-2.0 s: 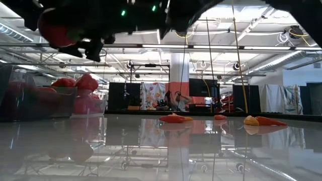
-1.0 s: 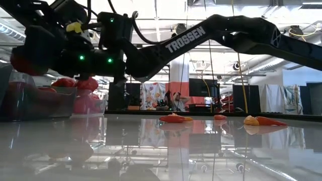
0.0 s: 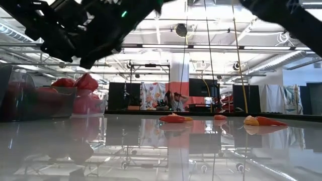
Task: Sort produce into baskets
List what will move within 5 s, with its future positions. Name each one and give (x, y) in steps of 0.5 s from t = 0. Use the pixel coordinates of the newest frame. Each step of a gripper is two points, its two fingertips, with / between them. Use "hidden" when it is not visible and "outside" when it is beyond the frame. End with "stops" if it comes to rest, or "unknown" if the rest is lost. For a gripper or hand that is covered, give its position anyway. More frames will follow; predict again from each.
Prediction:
small orange pepper: (184, 119) (184, 119) (184, 119) (184, 119) (184, 119) (184, 119) (184, 119) (182, 116) (144, 59) (35, 1) hidden
small red pepper: (173, 119) (173, 119) (173, 119) (173, 119) (173, 119) (173, 119) (173, 119) (181, 120) (184, 121) stops
robot's left gripper: (73, 61)/(91, 68) (101, 58)/(115, 55) (132, 37)/(141, 29) (175, 60)/(181, 51) (193, 100)/(204, 103) (189, 112)/(200, 116) (189, 121)/(196, 124) (194, 120)/(194, 120) (175, 54)/(175, 54) (28, 12)/(27, 11) outside
robot's right gripper: (75, 56)/(85, 61) (171, 32)/(166, 42) (223, 13)/(213, 28) (249, 23)/(237, 51) (248, 38)/(238, 59) (252, 34)/(239, 57) (248, 34)/(237, 56) (246, 34)/(237, 56) (239, 32)/(234, 54) (230, 22)/(215, 49) (258, 8)/(231, 46)

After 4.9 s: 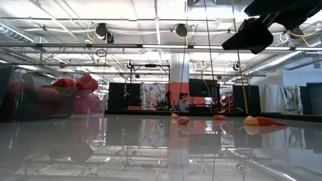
robot's left gripper: outside outside outside outside outside outside outside outside outside (205, 10)/(205, 10) outside
robot's right gripper: (245, 16)/(224, 48) outside/(253, 35) outside/(259, 31) outside/(280, 45) outside outside outside outside outside outside/(304, 69) outside/(297, 65)

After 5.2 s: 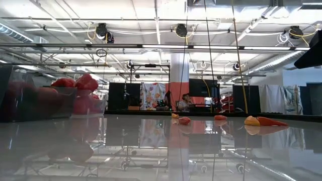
small orange pepper: (252, 121) (252, 121) (252, 121) (252, 121) (252, 121) (252, 121) (252, 121) (254, 122) hidden (255, 108) (210, 54)
pointed red pepper: (270, 122) (270, 122) (270, 122) (270, 122) (270, 122) (270, 122) (270, 122) (270, 122) (271, 122) (279, 123) (279, 123)
robot's left gripper: outside outside outside outside (224, 57)/(228, 59) (245, 98)/(268, 97) (247, 117)/(272, 120) (245, 127)/(267, 130) (248, 129)/(254, 130) (246, 118)/(246, 118) (204, 56)/(204, 56)
robot's right gripper: outside/(297, 66) outside/(297, 75) outside/(297, 75) outside/(296, 68) outside/(312, 58) outside outside outside outside outside outside

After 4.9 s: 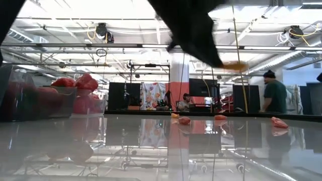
small orange pepper: (233, 66) (117, 3) hidden hidden hidden hidden hidden hidden hidden hidden hidden
robot's left gripper: (220, 68)/(220, 68) (105, 4)/(105, 4) outside outside outside outside outside outside outside outside outside
robot's right gripper: outside outside/(311, 72) outside/(279, 59) outside/(277, 49) outside outside outside outside outside outside outside

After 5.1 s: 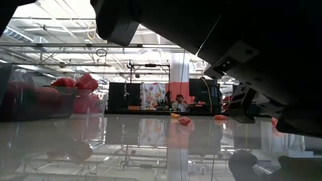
robot's left gripper: outside outside outside (101, 7)/(101, 7) outside outside outside (40, 30)/(12, 19) (204, 65)/(207, 63) (226, 99)/(234, 99) (218, 111)/(234, 113)
robot's right gripper: outside outside outside outside outside/(308, 53) outside/(296, 55) outside/(291, 57) (257, 67)/(246, 82) (261, 74)/(259, 83) (302, 72)/(296, 85) (307, 76)/(299, 87)

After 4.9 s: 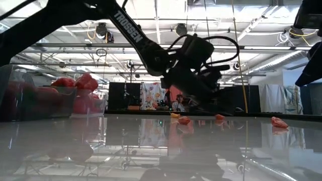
small red pepper: (220, 117) (220, 117) hidden (197, 85) (69, 52) hidden hidden hidden hidden hidden hidden
robot's left gripper: (220, 111)/(234, 112) (218, 118)/(231, 120) (226, 121)/(227, 121) (207, 85)/(209, 84) (71, 38)/(70, 38) outside outside outside (88, 19)/(72, 5) (196, 85)/(188, 90) (196, 109)/(186, 114)
robot's right gripper: (305, 74)/(298, 86) (308, 76)/(299, 86) (307, 72)/(299, 86) (299, 67)/(291, 81) (274, 51)/(264, 68) (237, 29)/(231, 53) (226, 38)/(221, 62) (226, 38)/(221, 61) (230, 38)/(222, 62) (268, 46)/(245, 75) (280, 56)/(253, 80)

